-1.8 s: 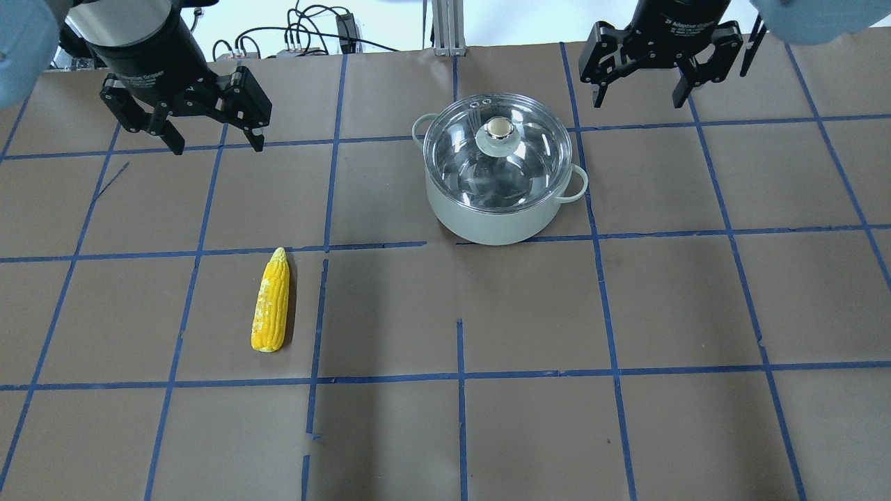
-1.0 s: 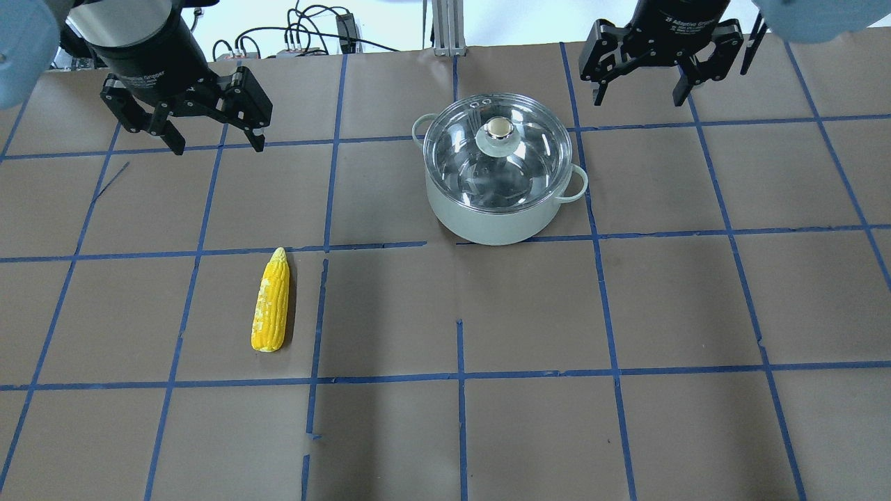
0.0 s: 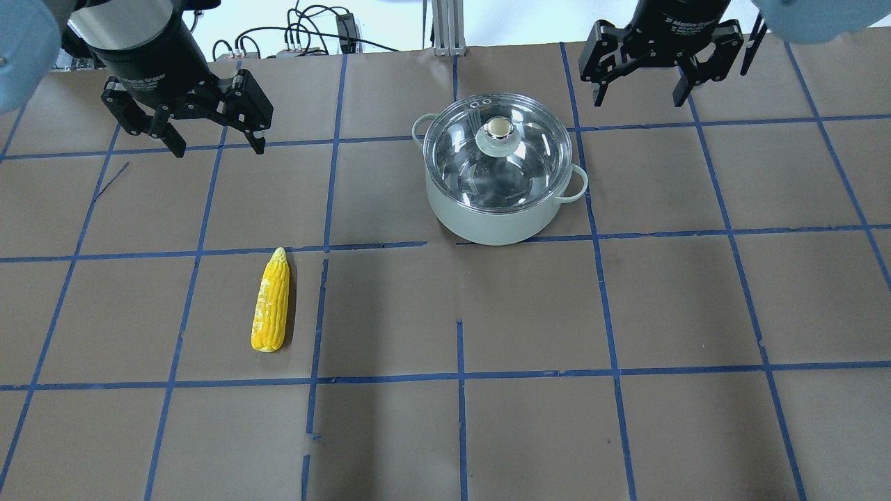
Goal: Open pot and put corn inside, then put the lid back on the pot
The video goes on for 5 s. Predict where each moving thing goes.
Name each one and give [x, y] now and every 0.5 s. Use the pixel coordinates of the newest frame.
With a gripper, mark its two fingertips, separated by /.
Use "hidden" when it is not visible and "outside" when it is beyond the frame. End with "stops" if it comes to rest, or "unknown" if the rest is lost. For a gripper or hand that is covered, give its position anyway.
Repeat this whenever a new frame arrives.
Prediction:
glass pot lid: [497, 152] [497, 152] [497, 152] [497, 152] [497, 152] [497, 152] [497, 152] [496, 152] [496, 152] [505, 126] [519, 98]
robot's right gripper: [600, 103]/[673, 103] [598, 105]/[671, 105] [573, 97]/[645, 99] [506, 105]/[570, 110] [484, 120]/[542, 122] [481, 122]/[535, 124] [481, 127]/[532, 128] [484, 130]/[528, 131] [482, 136]/[514, 136] [481, 128]/[512, 128] [504, 75]/[539, 75]

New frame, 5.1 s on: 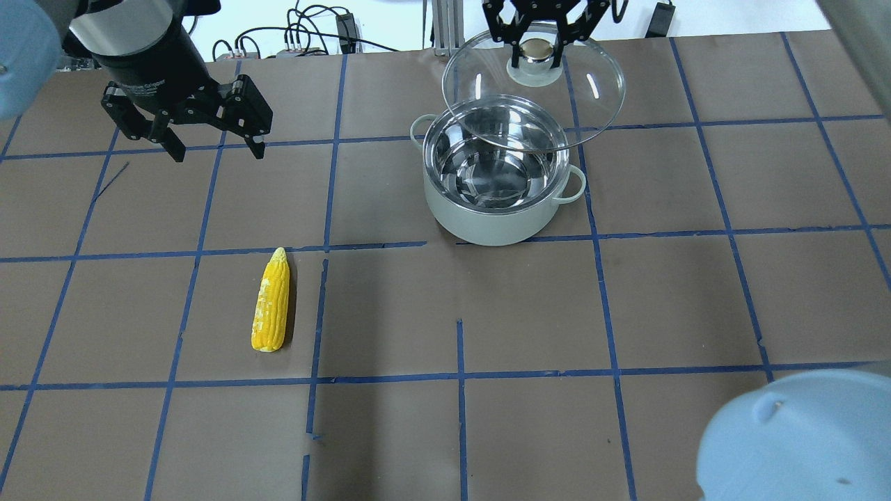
glass pot lid: [533, 88] [633, 111] [675, 145] [679, 166] [687, 164] stops
yellow corn cob: [271, 301] [271, 301] [271, 301] [271, 301] [271, 301] [271, 301] [271, 299] [272, 288] [292, 230] [357, 177] [433, 151]
robot's left gripper: [185, 156]/[259, 153] [185, 155]/[258, 152] [189, 163]/[261, 161] [218, 199]/[282, 198] [226, 256]/[281, 257] [237, 301]/[288, 301] [245, 310]/[293, 310] [261, 300]/[282, 299] [269, 235]/[292, 236] [333, 172]/[356, 169] [422, 148]/[445, 143]
robot's right gripper: [519, 65]/[555, 65] [638, 68]/[678, 69] [662, 120]/[703, 121] [664, 139]/[704, 139] [670, 135]/[711, 135] stops

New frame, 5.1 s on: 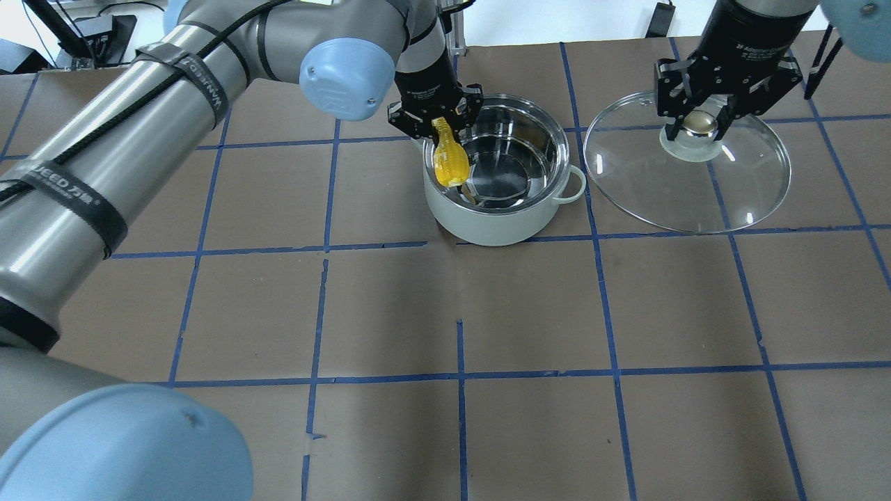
glass pot lid: [688, 163] [688, 162] [688, 160] [687, 160] [653, 153] [571, 142] [504, 137] [497, 148] stops
yellow corn cob: [450, 149] [471, 143] [474, 151] [468, 158] stops
robot's left gripper: [435, 146]/[456, 142] [464, 138]/[477, 136] [463, 147]/[485, 145] [436, 137]/[490, 130] [351, 117]/[410, 112] [252, 141]/[315, 139] [190, 149]/[259, 149] [190, 161]/[259, 160] [186, 164]/[256, 160] [173, 163]/[247, 158] [171, 163]/[246, 158]
robot's right gripper: [672, 136]/[712, 136] [672, 136]/[712, 136] [672, 134]/[712, 134] [672, 133]/[712, 133] [658, 127]/[699, 127] [546, 116]/[583, 117] [487, 115]/[519, 117] [482, 129]/[513, 130] [482, 134]/[512, 135] stops

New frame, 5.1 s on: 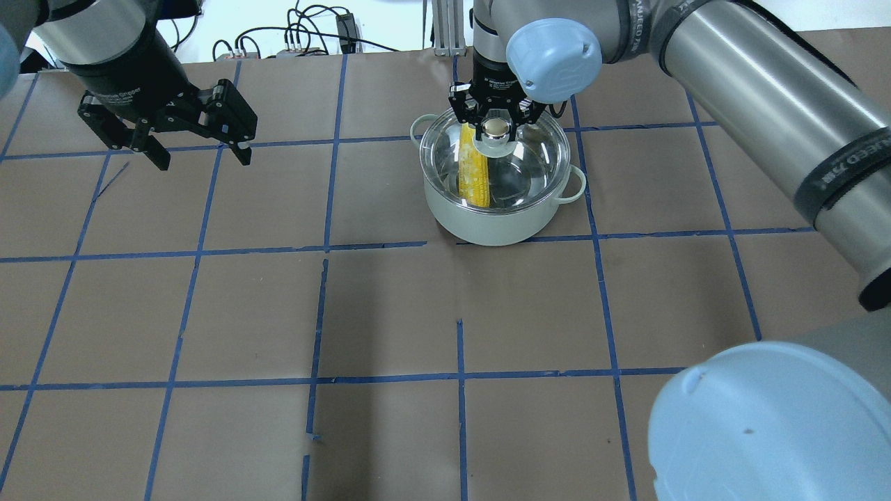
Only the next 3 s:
robot's right gripper: [482, 137]/[512, 138] [482, 134]/[511, 135] [478, 124]/[513, 125] [483, 113]/[522, 114] [559, 86]/[620, 87] [638, 117]/[711, 120] [642, 120]/[716, 122]

